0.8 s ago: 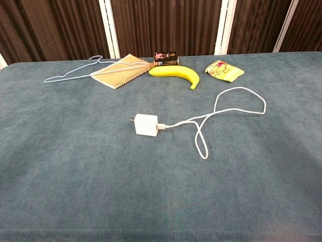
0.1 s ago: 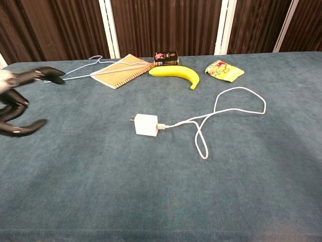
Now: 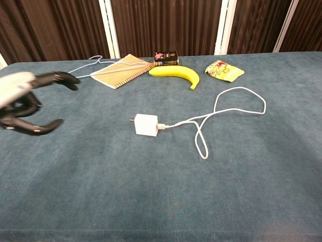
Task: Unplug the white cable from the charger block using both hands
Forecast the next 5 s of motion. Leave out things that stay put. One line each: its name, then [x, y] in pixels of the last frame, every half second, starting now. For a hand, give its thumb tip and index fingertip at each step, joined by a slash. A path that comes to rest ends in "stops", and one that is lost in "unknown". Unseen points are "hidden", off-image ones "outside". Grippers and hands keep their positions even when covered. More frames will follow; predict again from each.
white charger block: [146, 125] [146, 125] [146, 125] [146, 125] [145, 124] [151, 120] [137, 100] [128, 89] [125, 86] stops
white USB cable: [219, 116] [219, 116] [219, 116] [219, 116] [218, 115] [219, 117] [215, 111] [212, 107] [211, 106] stops
left robot hand: [62, 121]/[80, 82] [131, 130]/[144, 98] [154, 132]/[164, 107] [151, 131]/[158, 113] [148, 129]/[153, 113] [155, 126]/[158, 109] [141, 106]/[144, 87] [133, 95]/[136, 75] [130, 92]/[133, 72] stops
right robot hand: outside outside outside outside outside outside [207, 72]/[206, 47] [176, 81]/[177, 62] [148, 87]/[152, 74] [143, 87]/[146, 77] [141, 88]/[145, 79]

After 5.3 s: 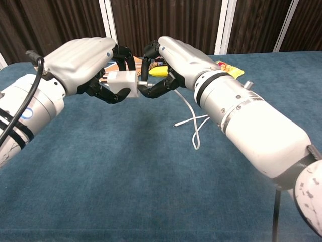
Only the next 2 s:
white charger block: [123, 84] [123, 84] [118, 94] [112, 107] [112, 122]
white USB cable: [209, 107] [210, 107] [218, 111] [225, 116] [227, 120]
left robot hand: [129, 90]/[132, 71] [129, 90]/[133, 72] [122, 99]/[127, 82] [115, 112]/[121, 96] [112, 126]/[122, 109]
right robot hand: [139, 87]/[144, 81] [144, 84]/[149, 78] [173, 86]/[177, 81] [205, 94]/[206, 83] [223, 104]/[217, 80]

